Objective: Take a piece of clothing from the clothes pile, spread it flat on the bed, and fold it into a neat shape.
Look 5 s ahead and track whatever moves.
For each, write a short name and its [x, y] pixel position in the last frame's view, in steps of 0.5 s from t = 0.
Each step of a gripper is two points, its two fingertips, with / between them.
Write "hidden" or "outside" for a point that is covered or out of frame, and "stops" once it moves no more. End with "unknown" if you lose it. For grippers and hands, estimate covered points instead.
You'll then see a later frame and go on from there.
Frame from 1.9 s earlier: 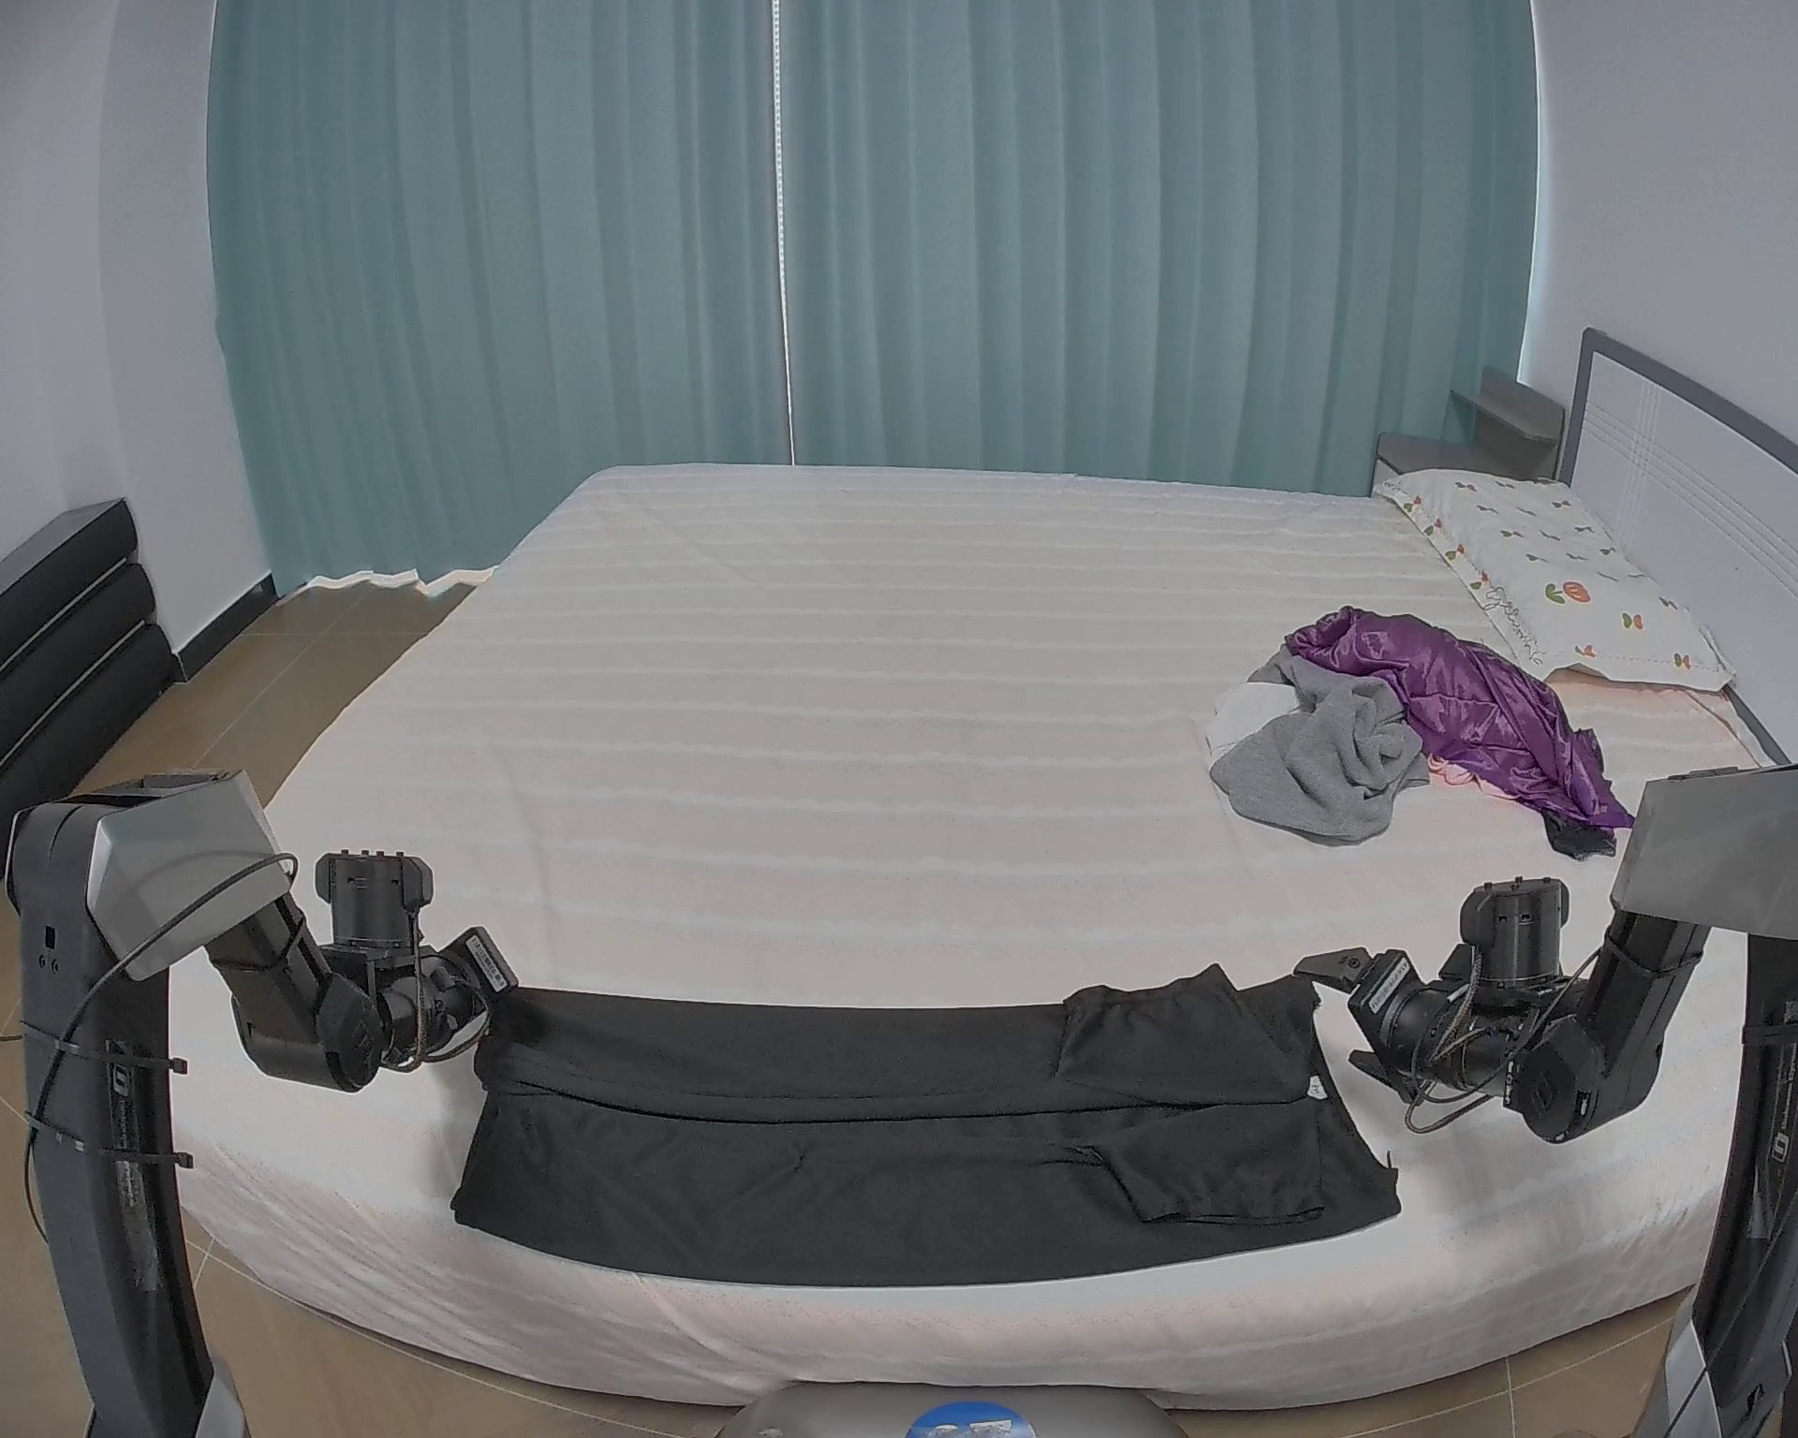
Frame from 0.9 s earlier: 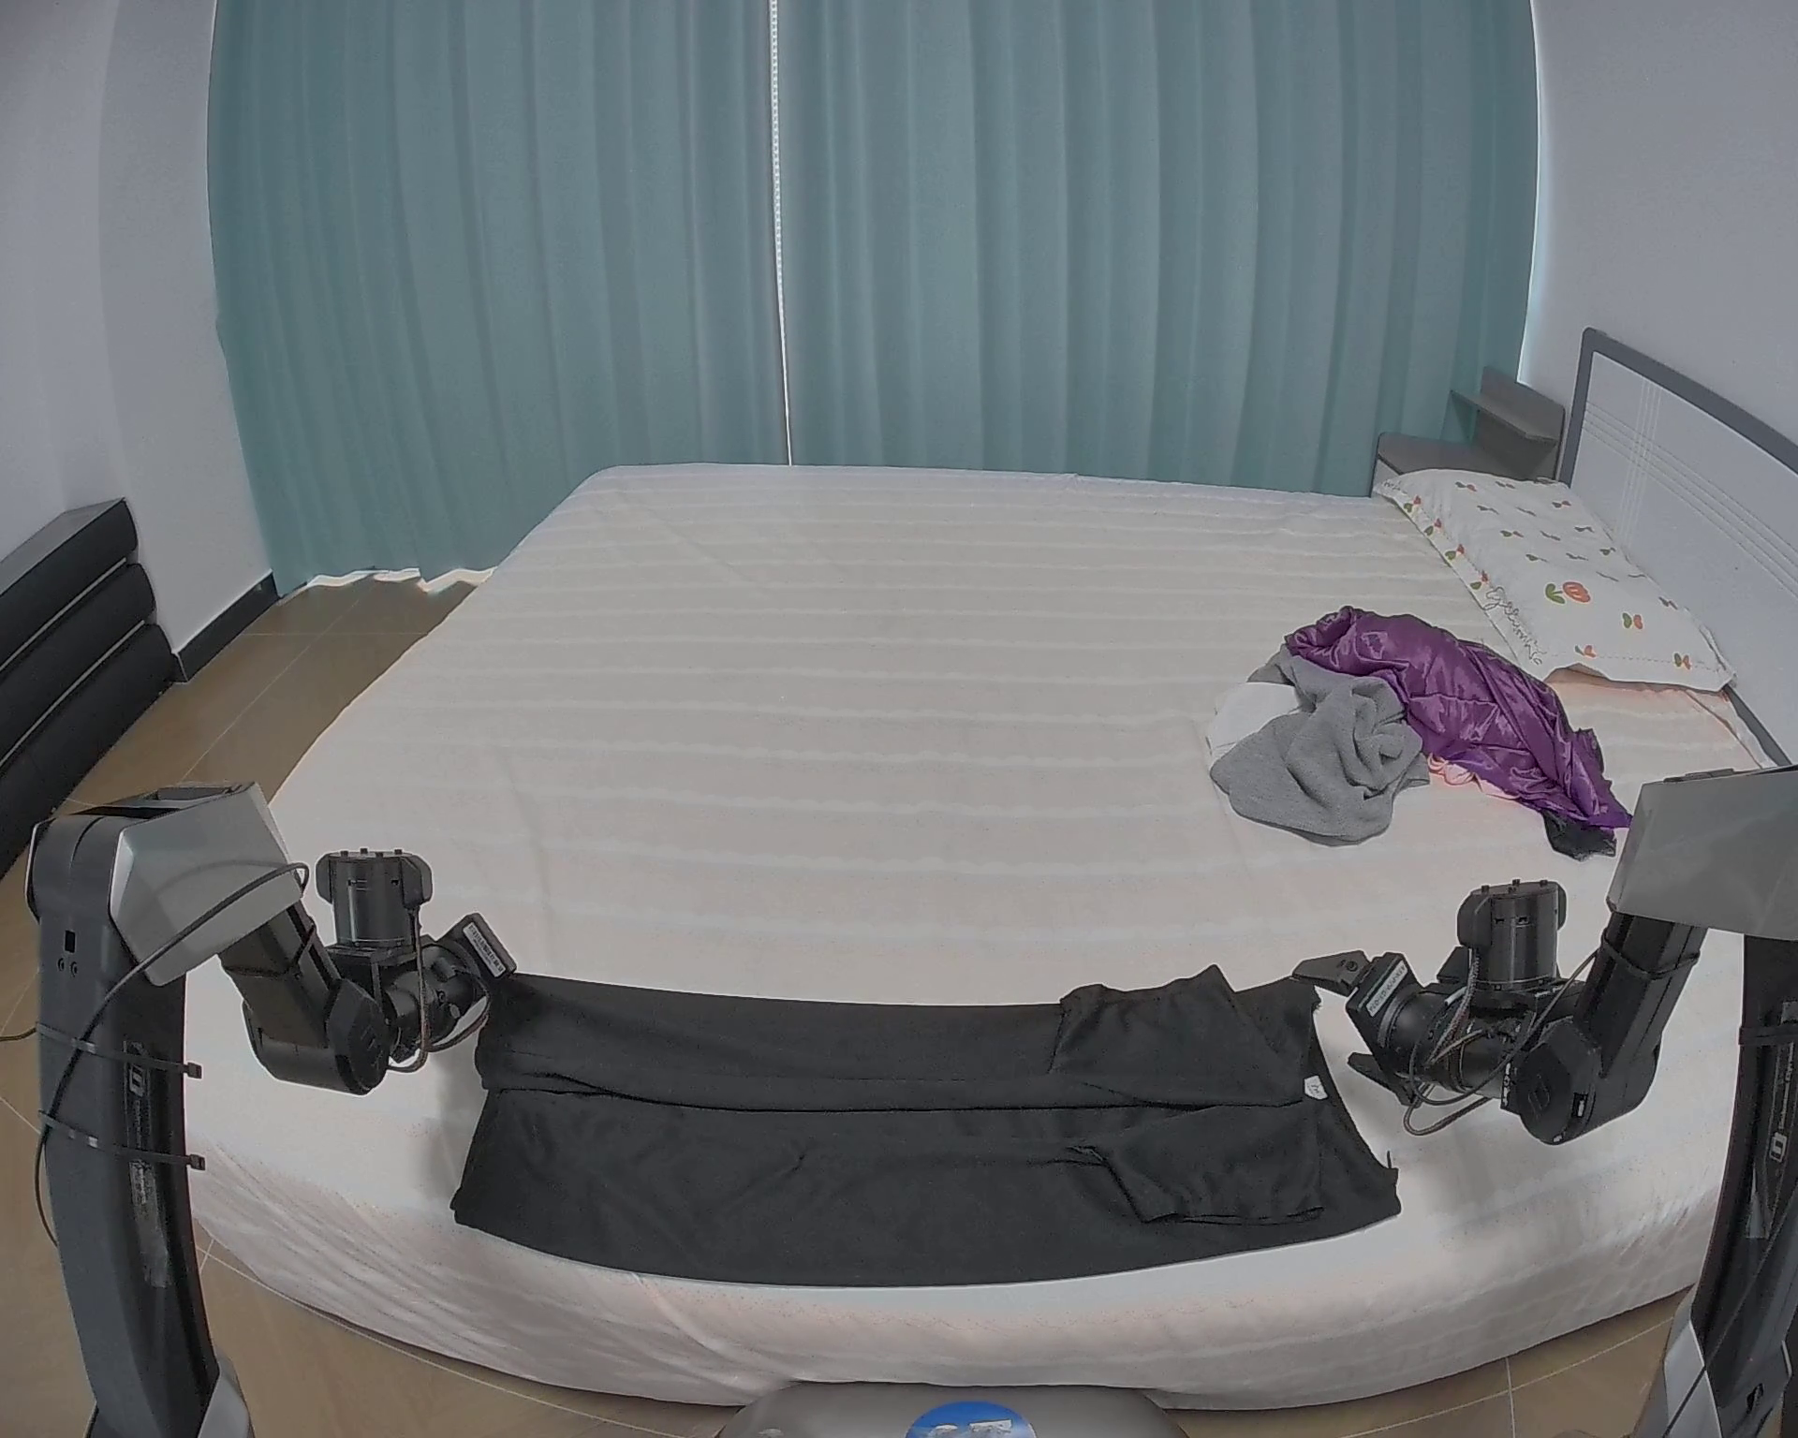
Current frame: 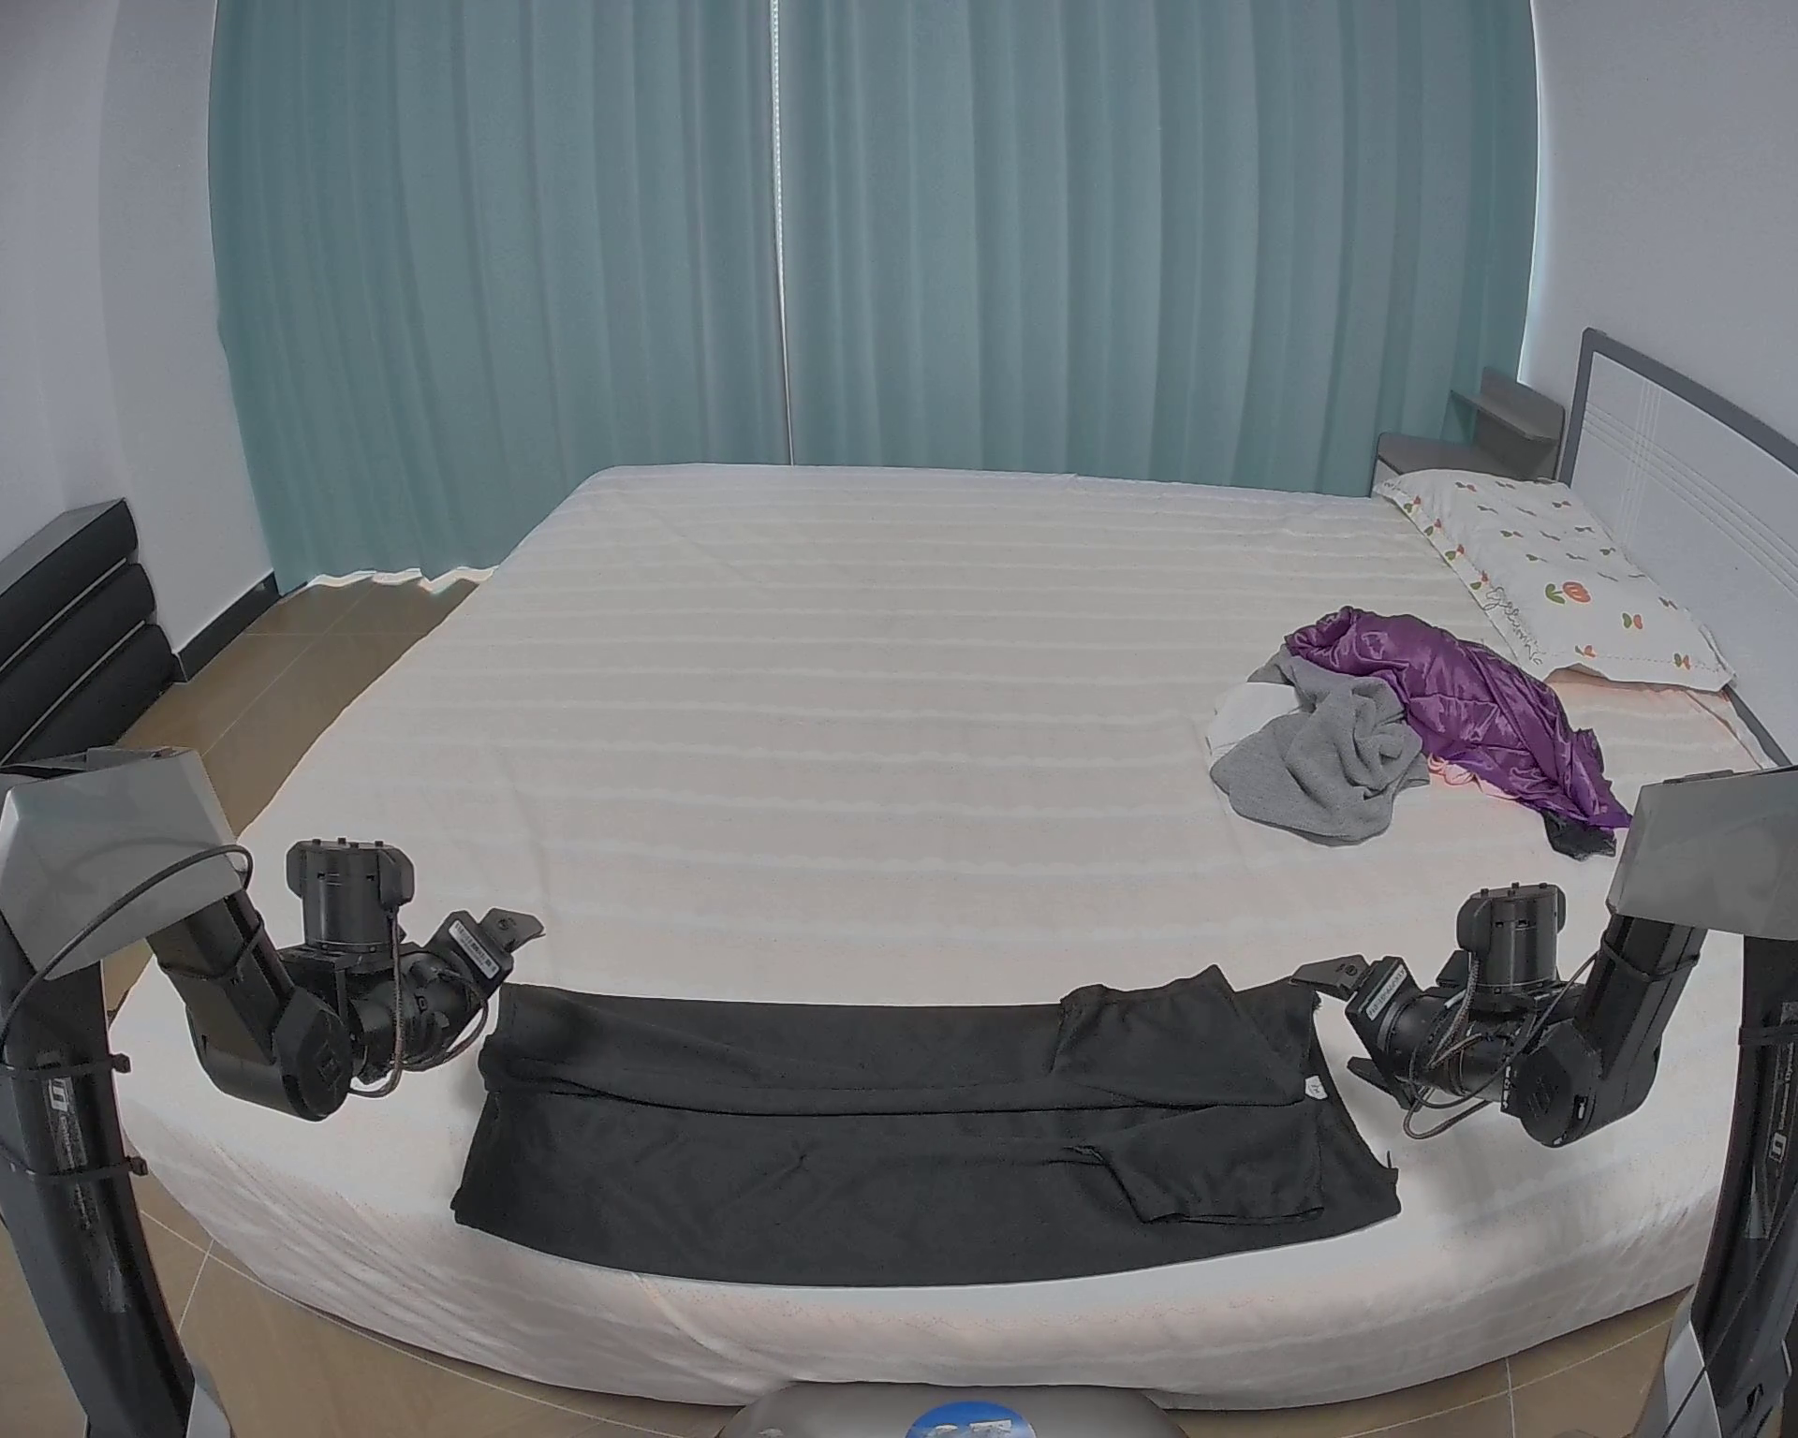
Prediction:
robot's left gripper: [466, 1009]/[536, 926] [524, 1045]/[607, 968] [491, 1086]/[583, 1026] [462, 1051]/[550, 985] [446, 1026]/[519, 947] [441, 1023]/[513, 944] [443, 1026]/[515, 947] [449, 1037]/[520, 960] stops
robot's right gripper: [1299, 979]/[1353, 1063] [1300, 981]/[1353, 1064] [1299, 983]/[1353, 1066] [1298, 981]/[1353, 1064] [1233, 971]/[1309, 1028] [1201, 982]/[1282, 1027] [1188, 973]/[1272, 1011] [1181, 1002]/[1268, 1032] [1233, 1042]/[1238, 1043] [1253, 1041]/[1258, 1042] [1263, 1046]/[1267, 1048]

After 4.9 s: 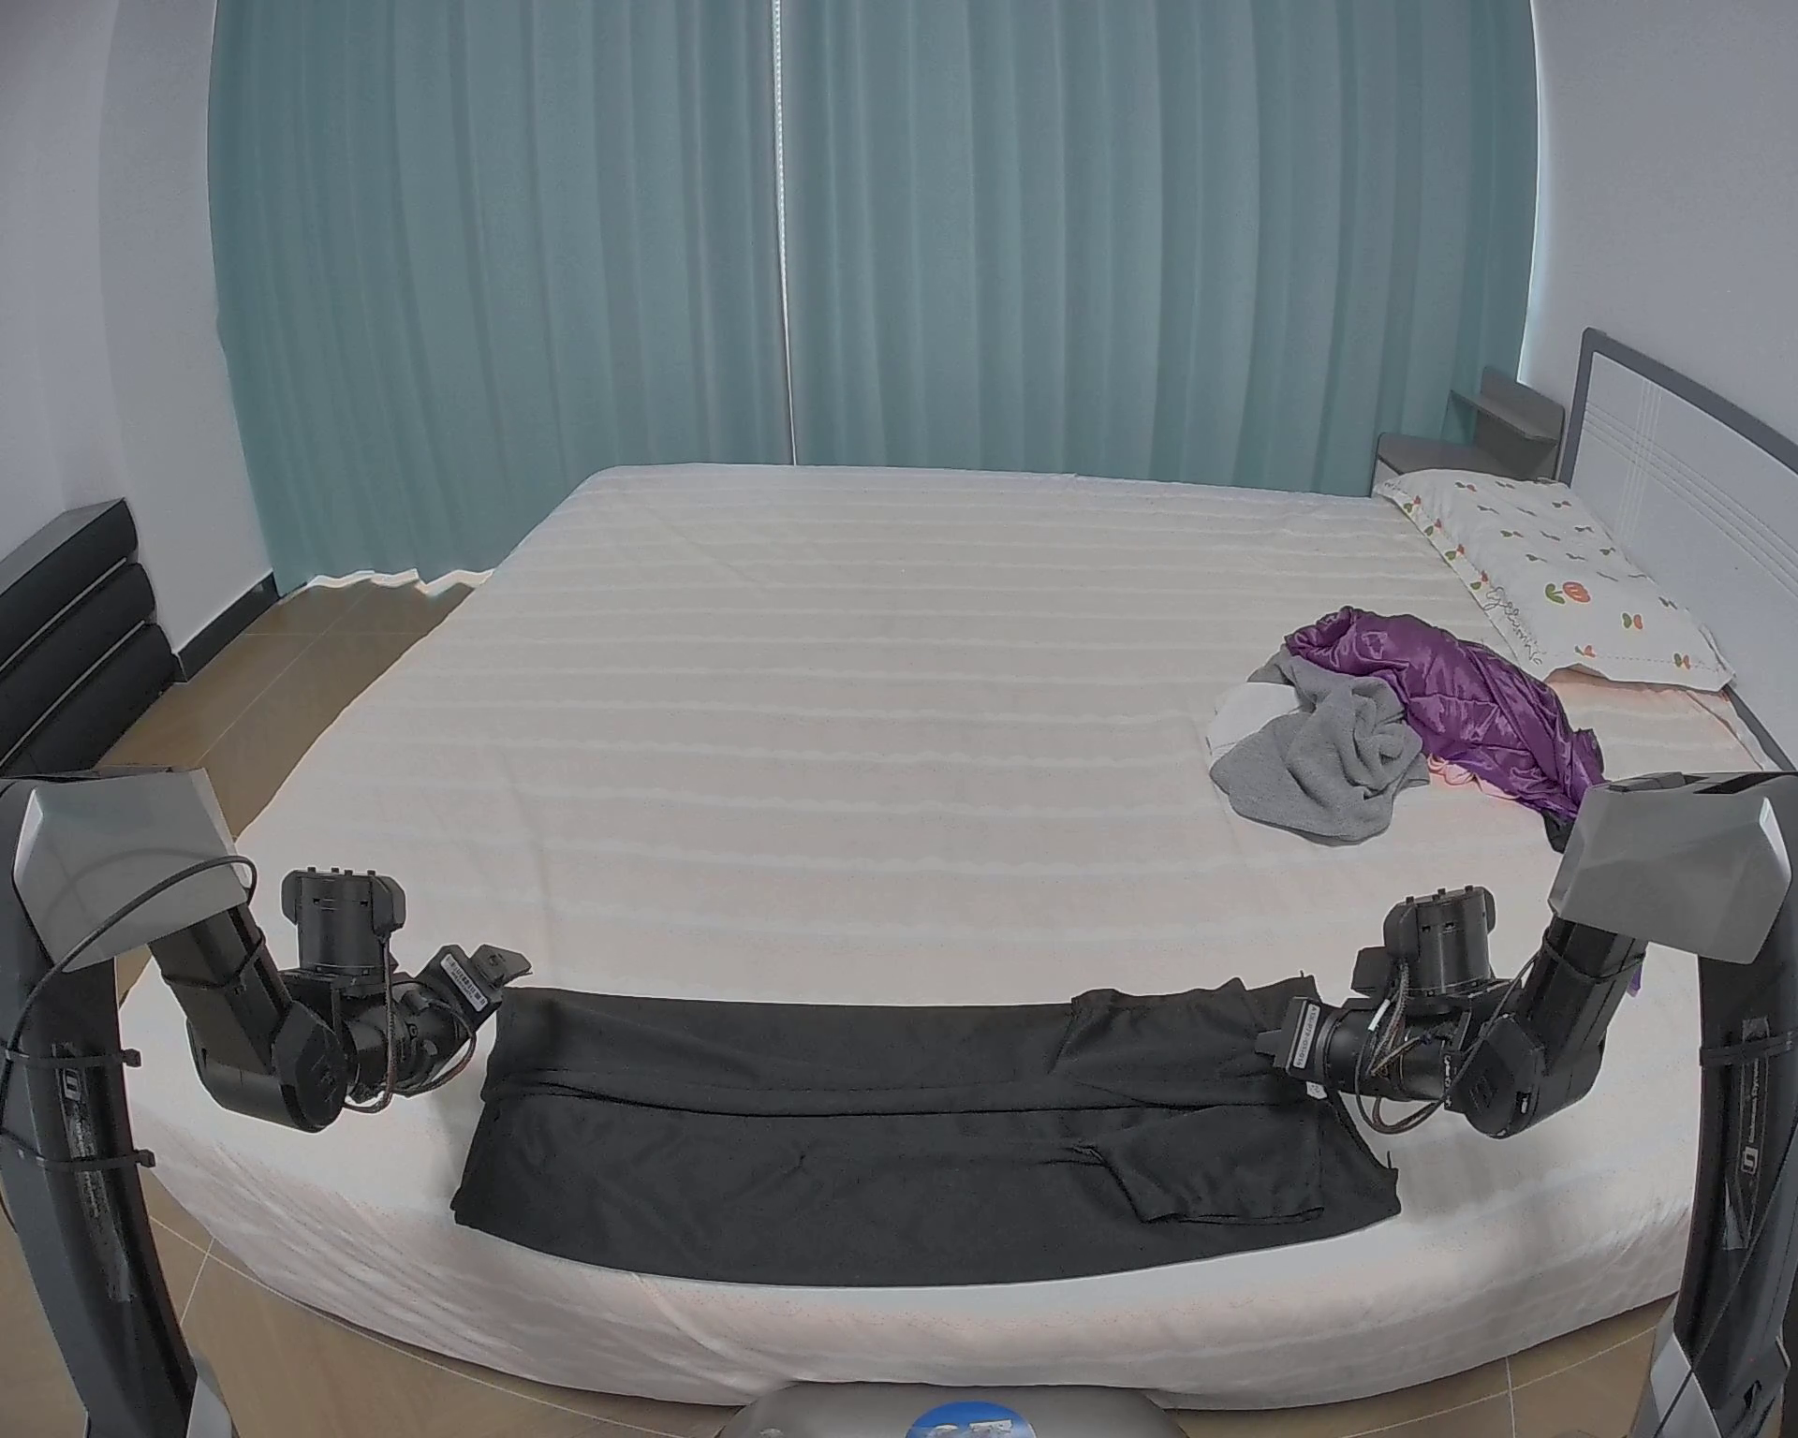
black garment: [924, 1132] [924, 1132] [924, 1132] [924, 1168] [924, 1173] [924, 1177] [925, 1175] [926, 1168] [927, 1157] [927, 1134] [907, 1132]
robot's left gripper: [449, 1041]/[521, 963] [449, 1040]/[520, 963] [441, 1026]/[513, 947] [449, 1027]/[522, 950] [459, 1084]/[556, 1054] [477, 1124]/[582, 1111] [528, 1125]/[538, 1124] [527, 1110]/[537, 1108] [529, 1103]/[539, 1100] [531, 1081]/[540, 1078] [532, 1065]/[541, 1061]
robot's right gripper: [1261, 1044]/[1266, 1046] [1244, 1047]/[1291, 1061] [1268, 980]/[1340, 1043] [1337, 985]/[1383, 1070] [1335, 1040]/[1381, 1123] [1330, 1055]/[1379, 1135] stops

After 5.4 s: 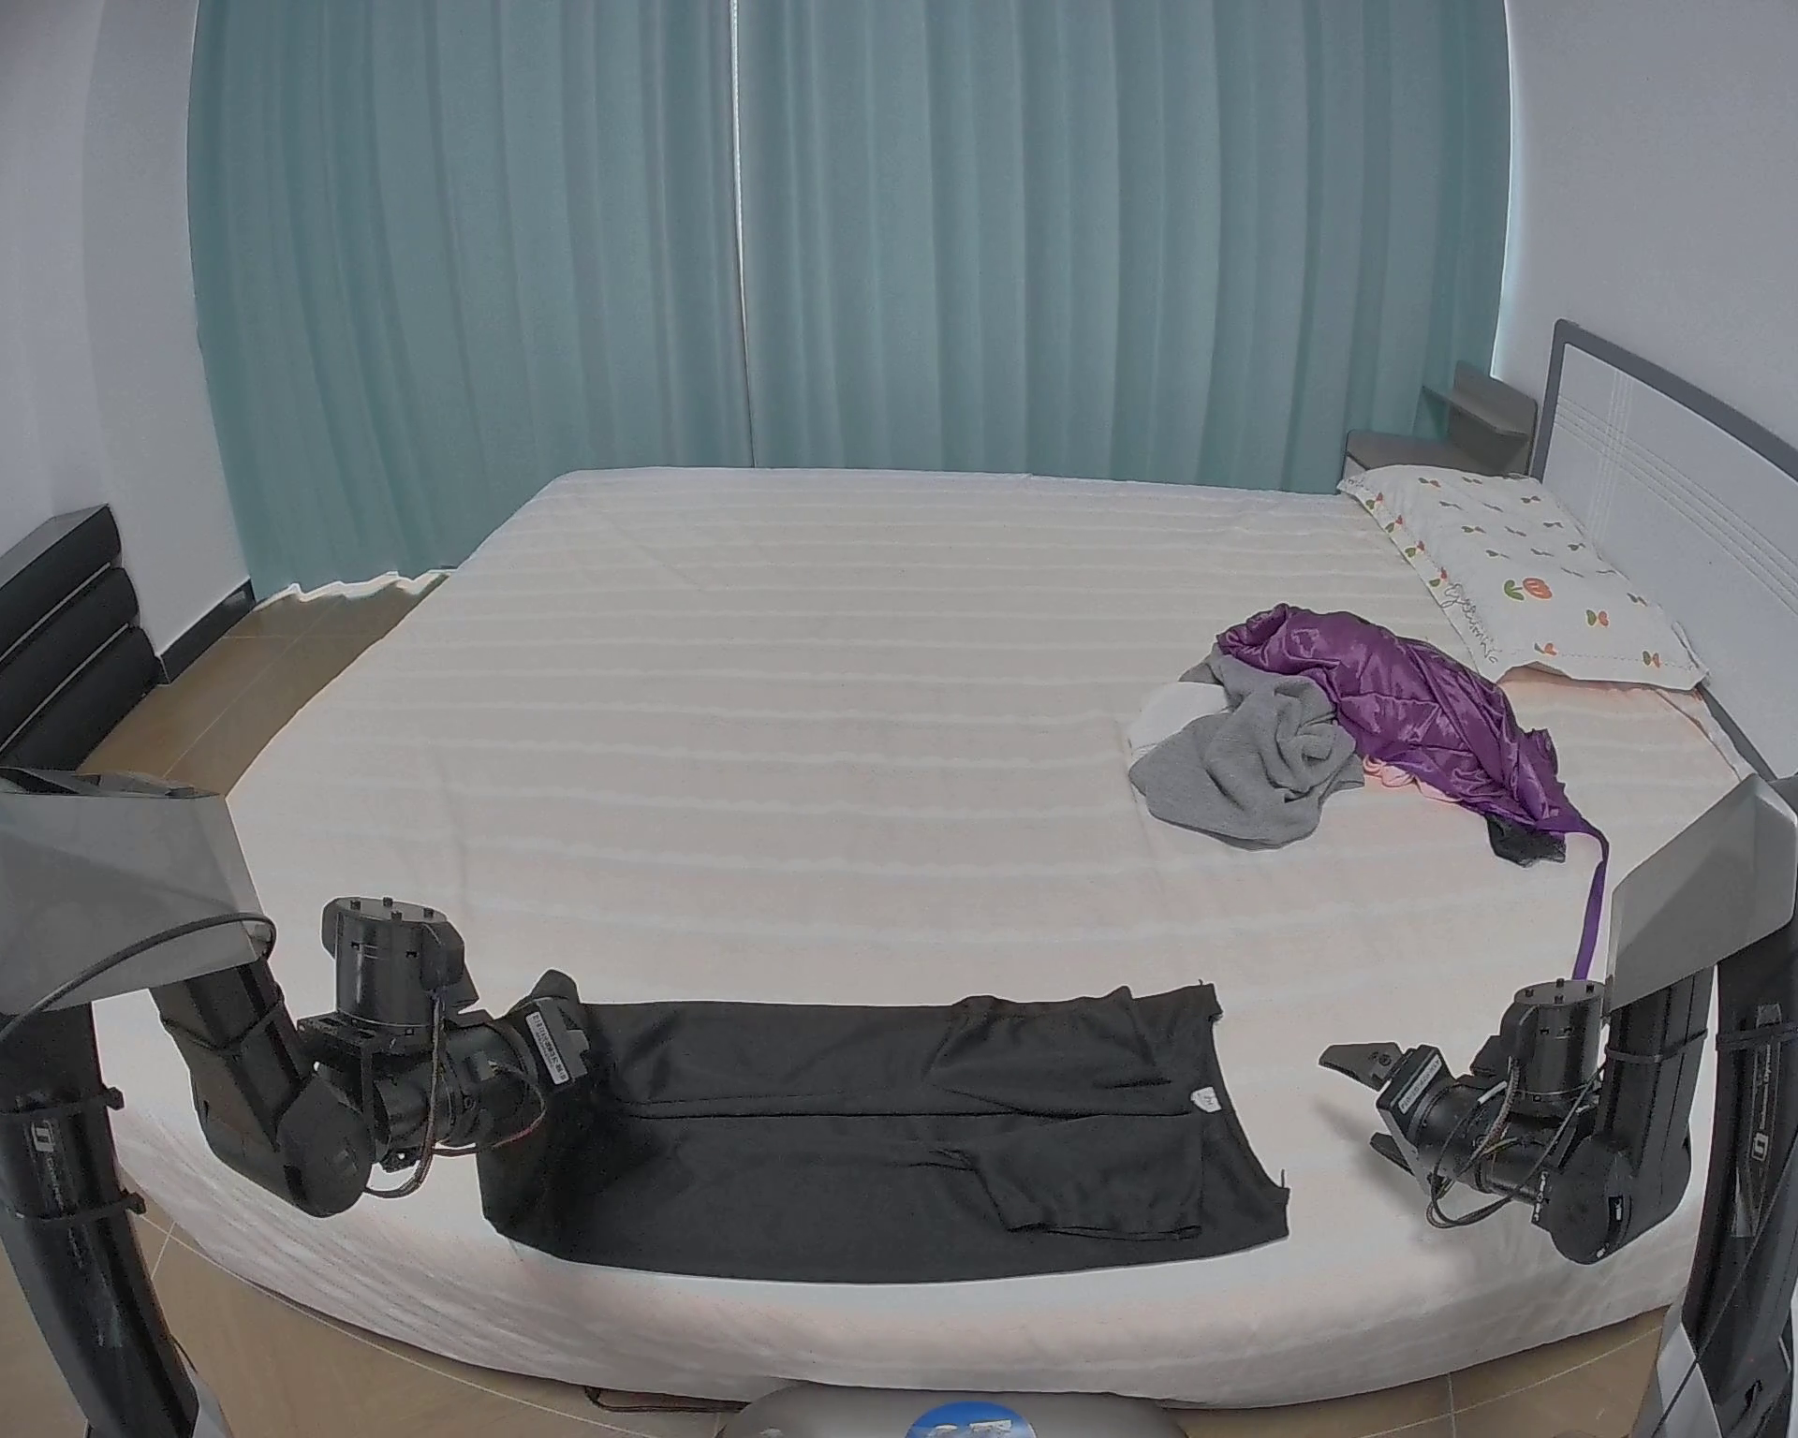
black garment: [879, 1132] [813, 1134] [764, 1141] [739, 1152] [739, 1154] [755, 1155] [834, 1156] [946, 1157] [1037, 1167] [1062, 1174] [1062, 1174]
robot's left gripper: [570, 1044]/[579, 1039] [660, 1021]/[671, 1017] [779, 1030]/[791, 1027] [822, 1074]/[868, 1068] [777, 1055]/[911, 1015] [668, 1088]/[774, 1013] [581, 1106]/[656, 1012] [584, 1107]/[656, 1016] [587, 1109]/[658, 1019] [584, 1113]/[655, 1023] [579, 1121]/[650, 1031]
robot's right gripper: [1330, 1058]/[1379, 1138] [1330, 1058]/[1378, 1138] [1329, 1059]/[1378, 1139] [1328, 1061]/[1378, 1140] [1328, 1064]/[1378, 1142] [1328, 1064]/[1378, 1142] [1328, 1064]/[1378, 1142] [1299, 1064]/[1359, 1134] [1193, 1126]/[1294, 1155] [1130, 1112]/[1247, 1125] [1100, 1155]/[1233, 1140]

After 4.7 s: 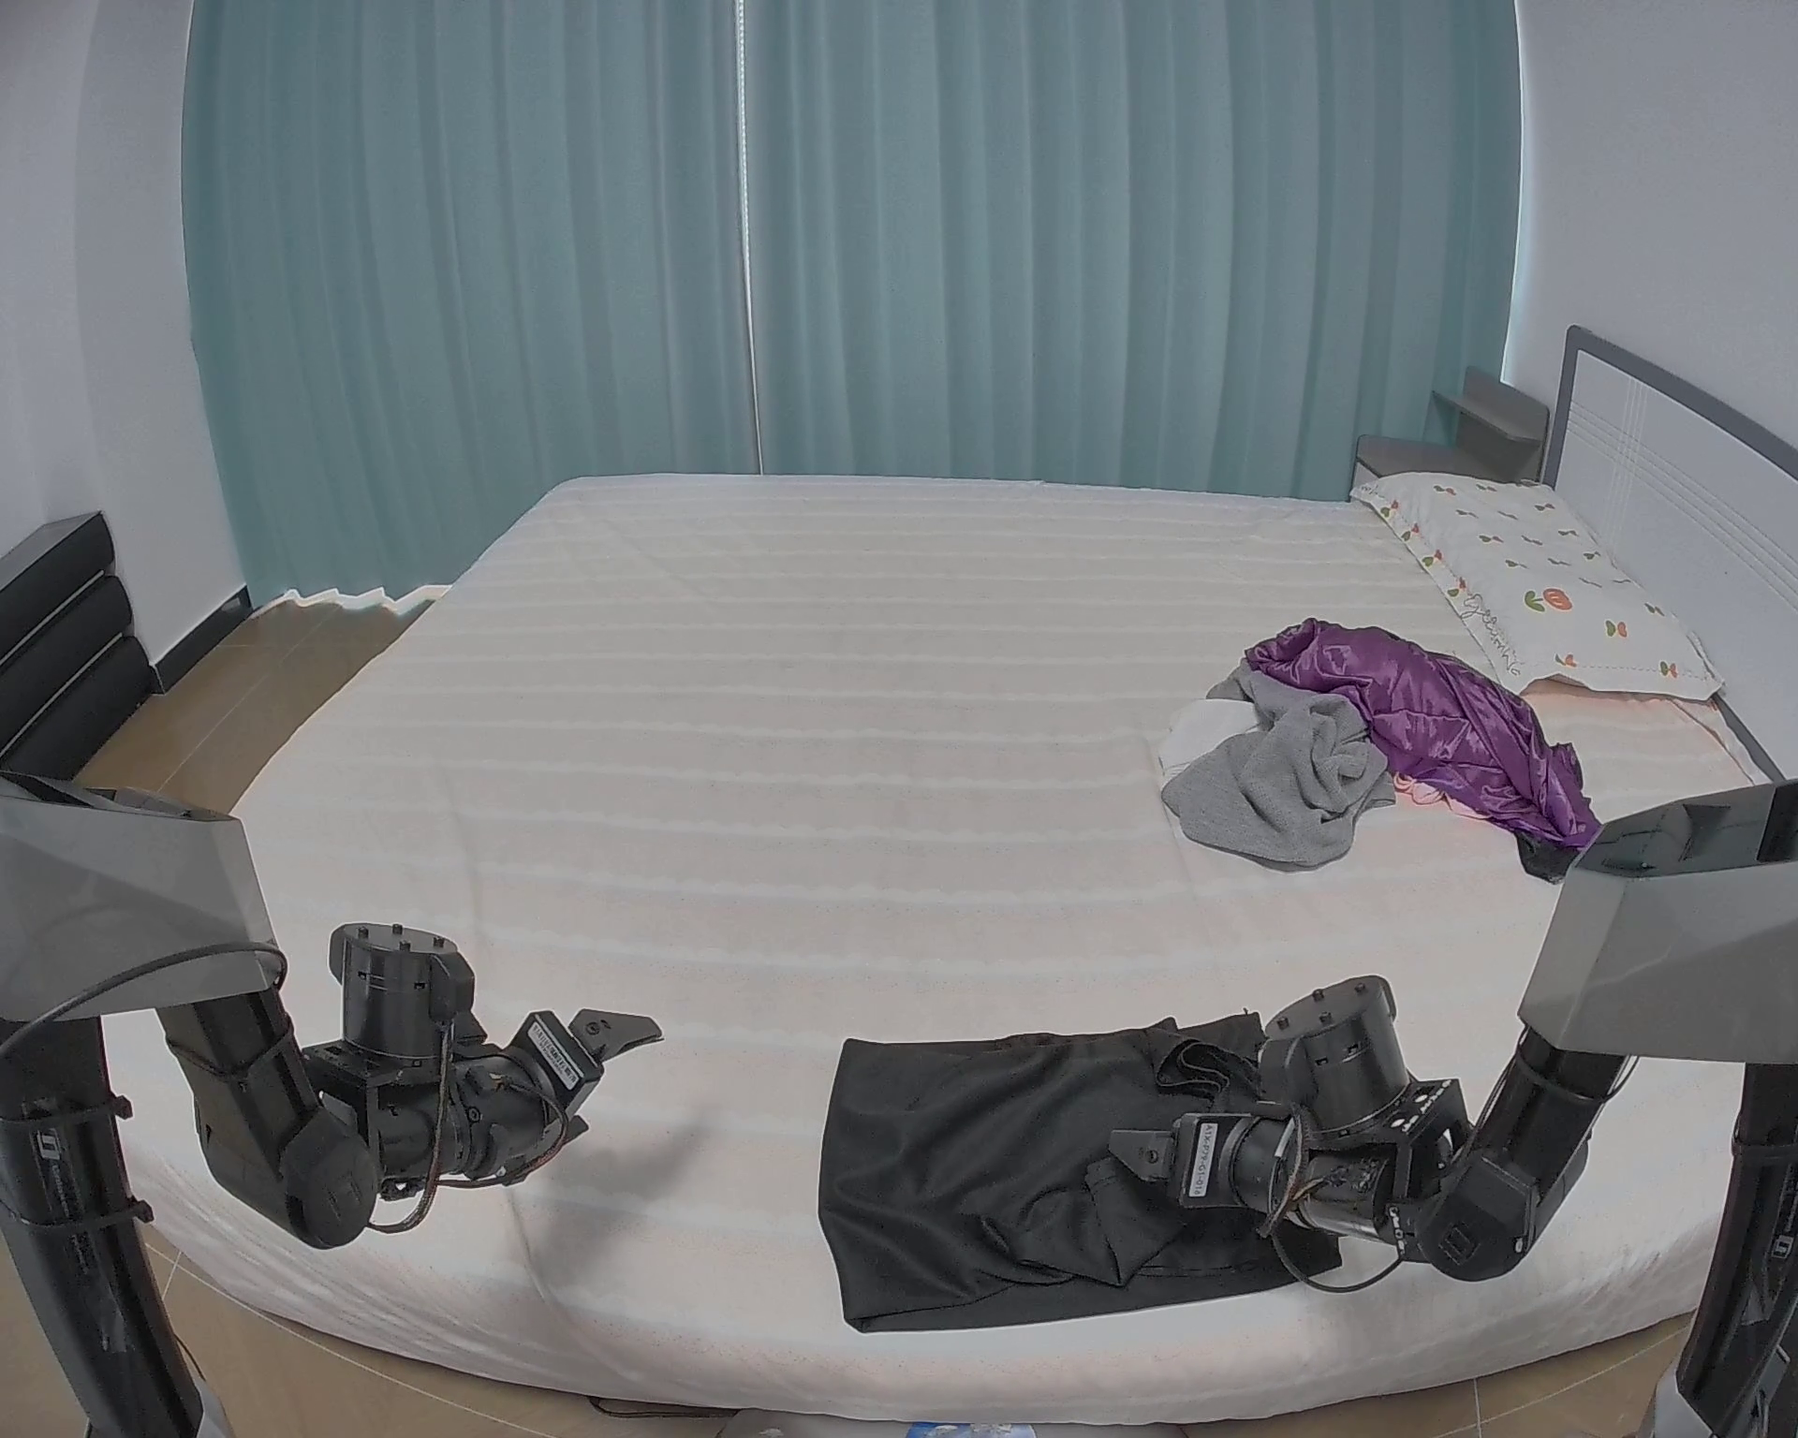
robot's right gripper: [1124, 1136]/[1247, 1139] [1103, 1130]/[1240, 1110] [1050, 1138]/[1190, 1111] [1102, 1153]/[1158, 1135] [1176, 1148]/[1183, 1145] [1224, 1170]/[1230, 1168] [1316, 1211]/[1322, 1209] [1229, 1217]/[1338, 1196] [1183, 1206]/[1290, 1198] [1252, 1234]/[1265, 1233] [1294, 1231]/[1300, 1230]

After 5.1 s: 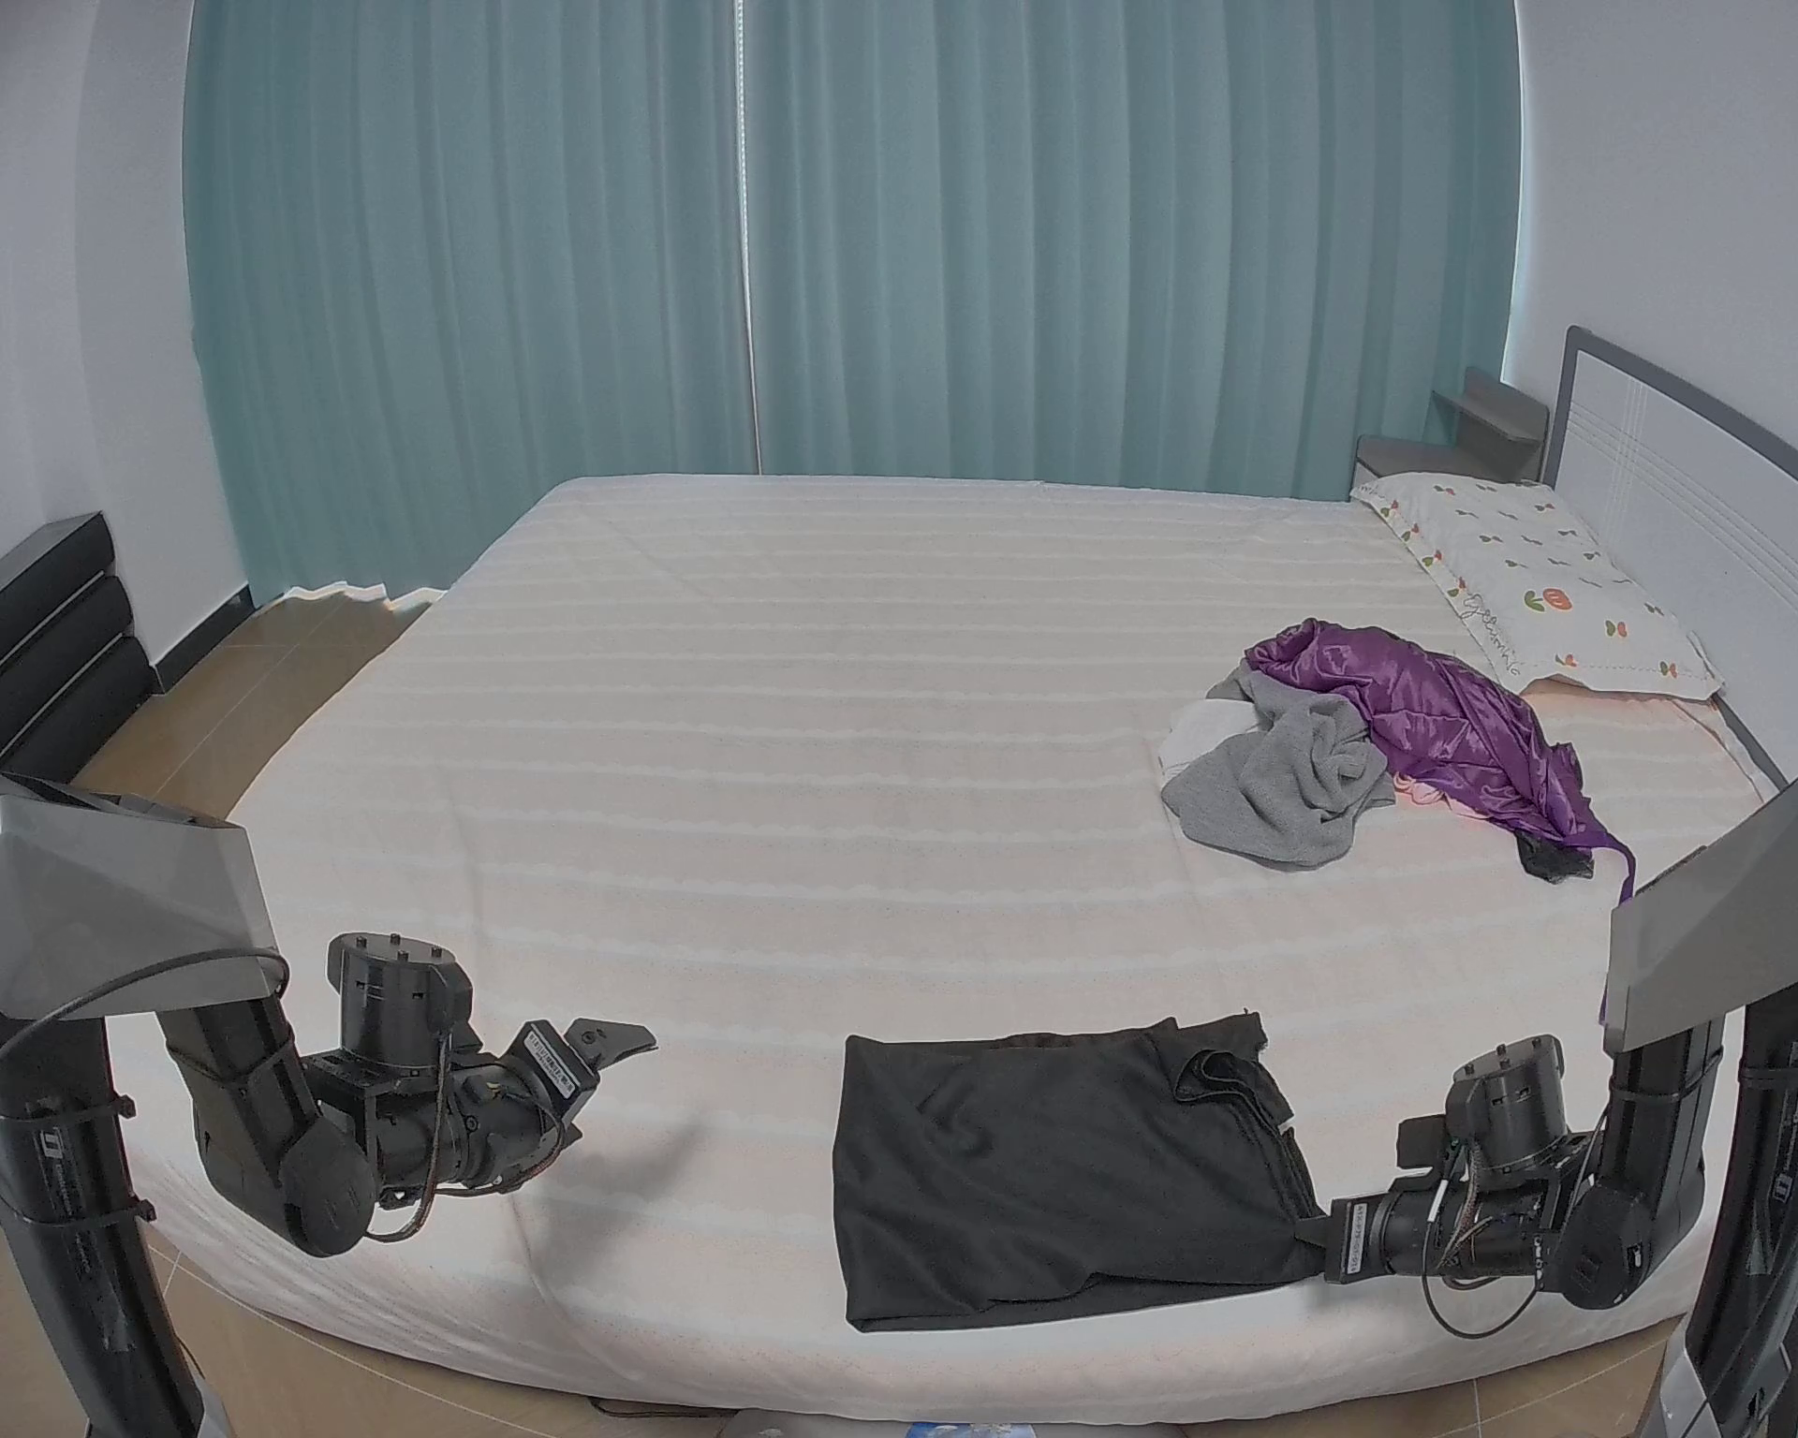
robot's left gripper: [577, 1126]/[648, 1036] [577, 1126]/[648, 1036] [577, 1125]/[648, 1036] [577, 1126]/[648, 1037] [577, 1126]/[648, 1037] [577, 1126]/[648, 1037] [577, 1125]/[648, 1036] [577, 1125]/[649, 1037] [573, 1120]/[646, 1033] [607, 1064]/[684, 979] [749, 1048]/[849, 988]
robot's right gripper: [1304, 1227]/[1310, 1226] [1314, 1232]/[1336, 1228] [1229, 1141]/[1328, 1135] [1096, 1107]/[1203, 1113] [1086, 1054]/[1192, 1073] [1171, 959]/[1263, 1000] [1157, 988]/[1245, 1025] [1227, 1007]/[1232, 1010] [1262, 983]/[1266, 986] stops

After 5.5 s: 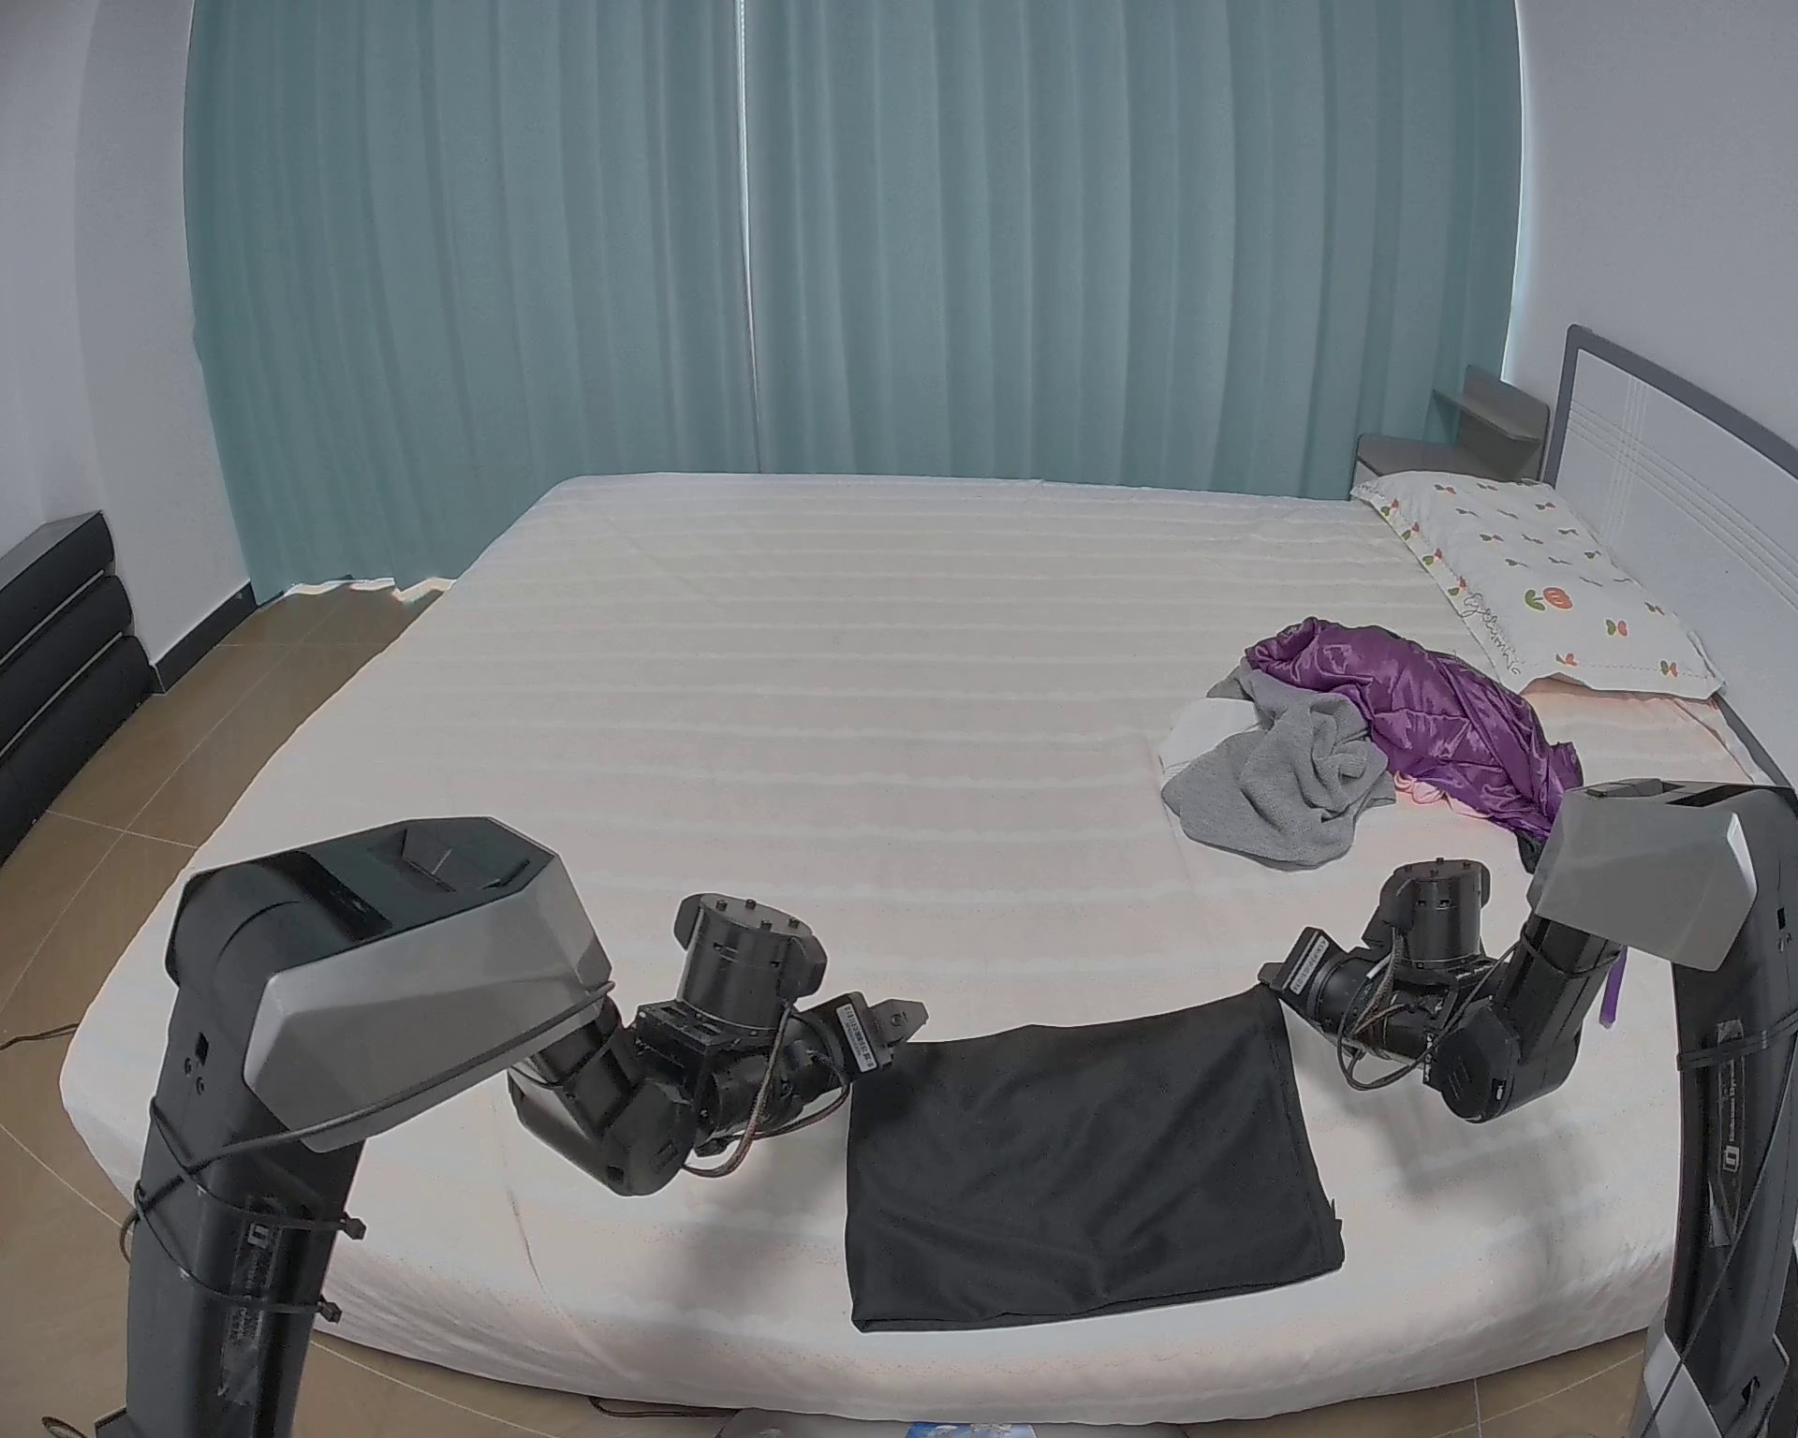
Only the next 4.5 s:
robot's left gripper: [800, 1052]/[912, 1007] [856, 1041]/[885, 1031] [823, 1031]/[830, 1028] [808, 1039]/[852, 1020] [723, 1066]/[825, 997] [630, 1114]/[703, 1016] [609, 1114]/[676, 1014] stops
robot's right gripper: [1265, 974]/[1269, 977] [1269, 971]/[1273, 975] [1267, 970]/[1270, 974] [1245, 962]/[1286, 997] [1257, 967]/[1328, 1030] [1279, 1130]/[1355, 1154] [1248, 1229]/[1331, 1235] [1244, 1228]/[1326, 1235] [1241, 1228]/[1324, 1234] [1257, 1197]/[1342, 1205]

